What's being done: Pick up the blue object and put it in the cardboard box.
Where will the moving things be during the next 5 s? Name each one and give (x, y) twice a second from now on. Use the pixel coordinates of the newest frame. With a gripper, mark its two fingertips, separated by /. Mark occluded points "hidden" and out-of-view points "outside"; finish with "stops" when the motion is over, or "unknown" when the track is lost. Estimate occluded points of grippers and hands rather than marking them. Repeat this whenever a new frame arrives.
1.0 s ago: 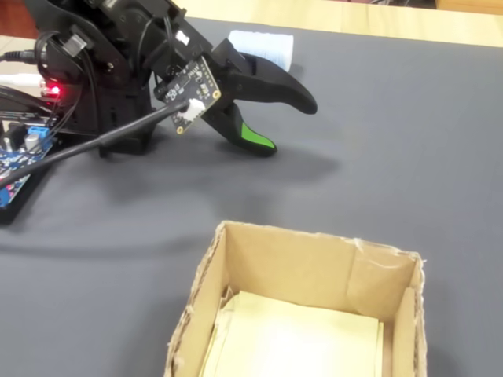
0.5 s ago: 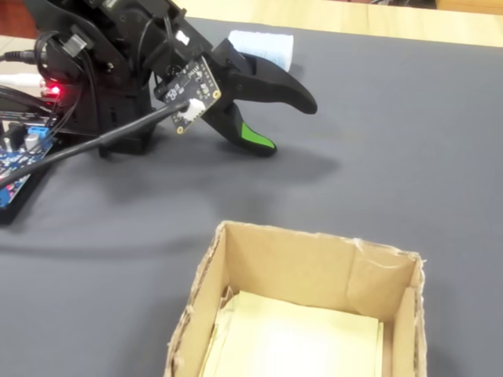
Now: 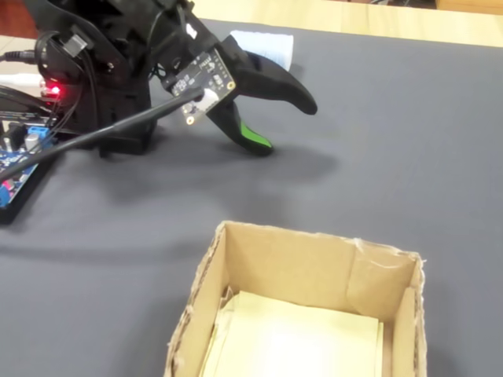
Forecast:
light blue foam roll: (259, 52) (259, 52) (259, 52) (259, 52) (259, 52) (256, 57) (253, 61) (307, 29) (366, 16) (356, 62) (330, 146)
gripper: (305, 118)/(274, 141) (288, 94)/(258, 116) (308, 22)/(286, 53) outside/(289, 16) (275, 7)/(268, 31) (266, 36)/(260, 57) (263, 49)/(260, 62) (334, 2)/(323, 23) outside/(386, 17) (412, 35)/(387, 60) (389, 189)/(374, 193)

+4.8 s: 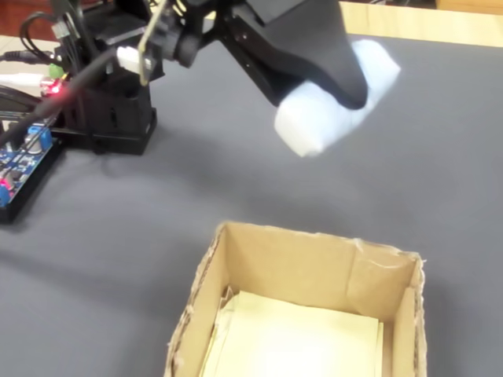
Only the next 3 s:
light blue foam roll: (336, 97) (321, 218) (314, 303) (312, 363) (311, 375) stops
gripper: (374, 113)/(360, 126) (359, 287)/(347, 280) (344, 304)/(324, 286) (400, 230)/(362, 234) (444, 28)/(396, 80) (393, 21)/(355, 66) (338, 72)/(311, 111)

